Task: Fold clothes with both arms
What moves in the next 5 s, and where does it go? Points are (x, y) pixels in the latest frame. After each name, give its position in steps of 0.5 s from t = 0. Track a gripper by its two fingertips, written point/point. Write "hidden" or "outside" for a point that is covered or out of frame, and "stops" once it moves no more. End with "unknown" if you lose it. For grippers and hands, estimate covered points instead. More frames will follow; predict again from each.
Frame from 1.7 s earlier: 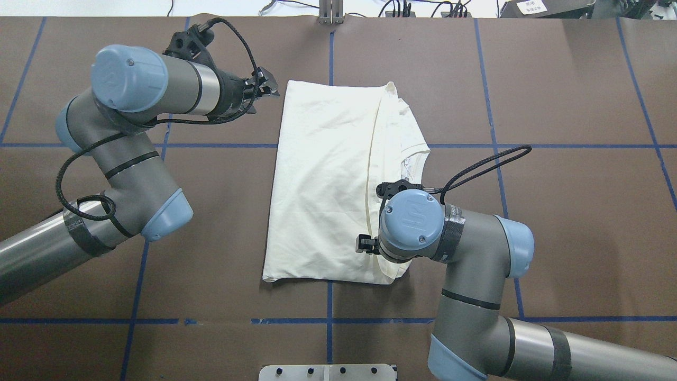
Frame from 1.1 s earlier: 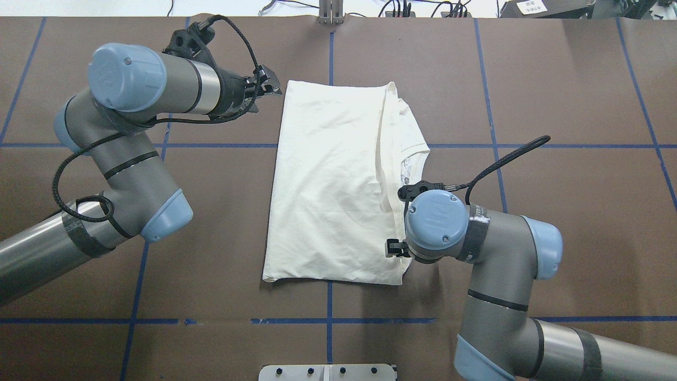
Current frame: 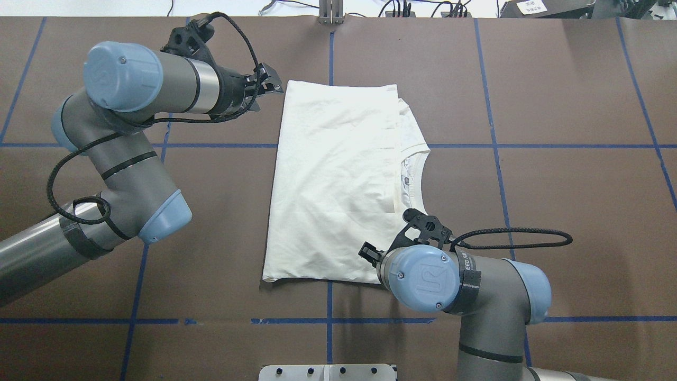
robot's left gripper: (258, 105)/(280, 90) (259, 106)/(280, 90) (259, 106)/(281, 89) (260, 106)/(281, 90) (260, 110)/(282, 93) (261, 177)/(287, 160) (258, 238)/(291, 219) (256, 264)/(285, 247) (259, 271)/(283, 257) (263, 284)/(284, 271) (263, 285)/(281, 274)
robot's right gripper: (374, 257)/(404, 275) (385, 255)/(406, 275) (390, 258)/(411, 277) (395, 266)/(403, 274) (396, 269)/(397, 270) (401, 270)/(402, 270) stops

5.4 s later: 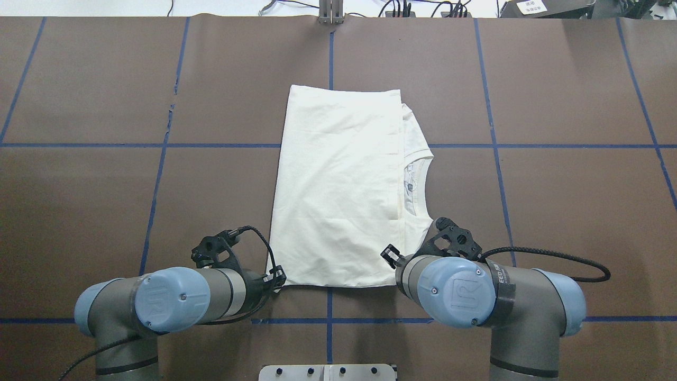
white T-shirt: (345, 187) (343, 197) (339, 210) (338, 211) (340, 188) (344, 180) (347, 175) (346, 170) (346, 166) (347, 163) (347, 159)
robot's left gripper: (269, 288)/(280, 282) (271, 289)/(272, 288) (273, 312)/(273, 311) (272, 297)/(272, 296) (264, 226)/(265, 226) (269, 178)/(270, 177) (277, 156)/(278, 155) (280, 146)/(281, 146) (289, 129)/(290, 129) (291, 113)/(295, 110) (272, 111)/(276, 108)
robot's right gripper: (401, 269)/(402, 270) (400, 272)/(401, 273) (395, 283)/(396, 284) (395, 278)/(396, 279) (403, 229)/(404, 230) (407, 185)/(408, 186) (400, 165)/(401, 166) (397, 158)/(398, 159) (397, 147)/(398, 148) (398, 140)/(399, 140) (399, 135)/(400, 136)

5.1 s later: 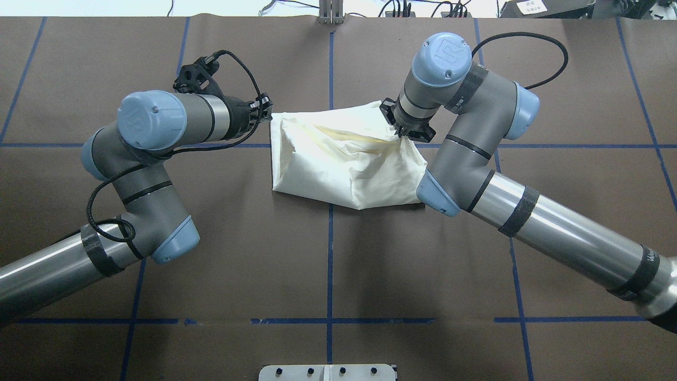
robot's left gripper: (269, 118)/(269, 118) (276, 147)/(276, 147) (289, 174)/(290, 174) (288, 206)/(288, 206) (279, 224)/(280, 224) (307, 187)/(307, 187) (316, 182)/(316, 182) (300, 192)/(300, 192) (283, 194)/(283, 194) (269, 192)/(270, 192) (194, 198)/(194, 198)
robot's right gripper: (399, 135)/(400, 136) (398, 134)/(399, 135) (396, 133)/(397, 134) (395, 133)/(396, 133) (392, 129)/(397, 132) (388, 93)/(415, 110) (387, 89)/(421, 110) (387, 89)/(421, 110) (385, 92)/(419, 112) (400, 102)/(434, 122) (476, 117)/(513, 134)

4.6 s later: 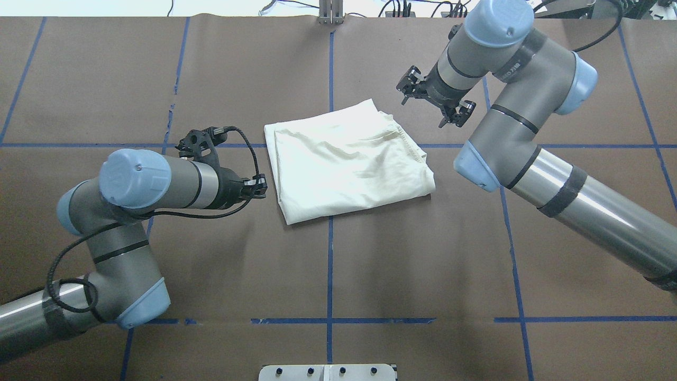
robot's left gripper: (261, 194)/(261, 194) (176, 196)/(176, 196) (39, 152)/(40, 152) outside outside outside outside outside outside stops
robot's right gripper: (407, 104)/(441, 124) (497, 120)/(535, 135) (655, 130)/outside outside outside outside outside outside stops

